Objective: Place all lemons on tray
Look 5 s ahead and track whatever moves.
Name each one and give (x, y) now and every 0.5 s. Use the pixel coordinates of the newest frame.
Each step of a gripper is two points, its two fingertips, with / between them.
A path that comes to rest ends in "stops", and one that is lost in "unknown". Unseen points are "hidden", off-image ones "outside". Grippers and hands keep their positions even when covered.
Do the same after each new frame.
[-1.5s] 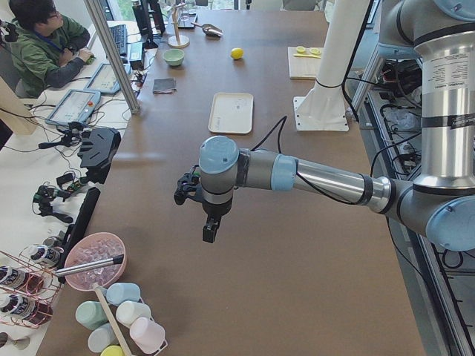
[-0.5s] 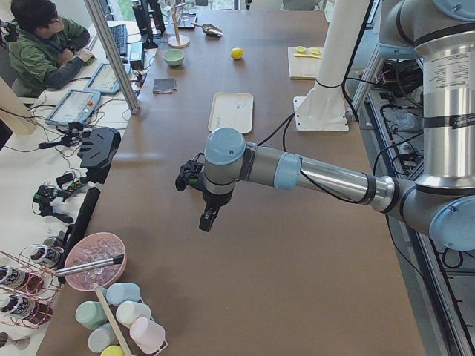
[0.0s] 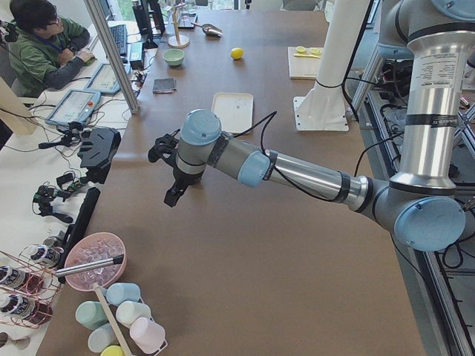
green lime: hidden hidden (194, 178) (194, 178) (194, 178) (195, 177) (198, 161) (203, 146) (213, 131) (223, 118) (226, 117)
robot's left gripper: (173, 204)/(190, 183) (175, 185)/(191, 167) (186, 181)/(200, 165) (187, 181)/(198, 166) (190, 183)/(199, 168) (191, 184)/(199, 171) (191, 176)/(197, 168) (204, 152)/(208, 144) (221, 131)/(223, 123) (223, 123)/(225, 115) (226, 121)/(230, 107)
robot's right gripper: (246, 7)/(244, 2) (244, 8)/(243, 3) (237, 16)/(237, 10) (233, 24)/(234, 18) stops

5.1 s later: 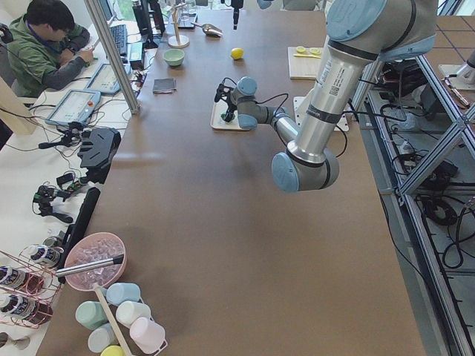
yellow lemon: (237, 53) (237, 53) (237, 53) (237, 53) (237, 53) (235, 54) (232, 56) (234, 71) (233, 81) (232, 91) (232, 99)
robot's left gripper: (226, 120)/(231, 105) (216, 130)/(223, 116) (212, 137)/(220, 122) (212, 137)/(220, 122) (212, 137)/(220, 122) (212, 137)/(220, 122) (212, 137)/(221, 122) (212, 137)/(221, 122) (213, 137)/(221, 122) (213, 137)/(221, 122) (207, 140)/(215, 125)
robot's right gripper: (233, 27)/(233, 21) (232, 35)/(230, 27) (233, 45)/(228, 36) (238, 49)/(231, 40) (240, 53)/(233, 44) (238, 56)/(233, 49) (234, 59)/(231, 53) (235, 77)/(236, 71) (230, 97)/(233, 91) (225, 92)/(230, 84) (224, 64)/(226, 56)

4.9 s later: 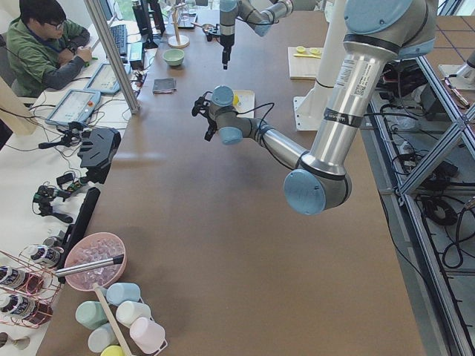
robot's left gripper: (209, 139)/(217, 124) (186, 152)/(198, 137) (162, 180)/(180, 165) (169, 230)/(189, 209) (188, 268)/(203, 242) (210, 274)/(220, 246) (220, 264)/(225, 235) (217, 260)/(224, 232) stops
robot's right gripper: (224, 68)/(226, 59) (225, 37)/(223, 29) (237, 6)/outside outside (255, 0)/outside (251, 1)/outside (251, 2)/outside (251, 4)/outside stops

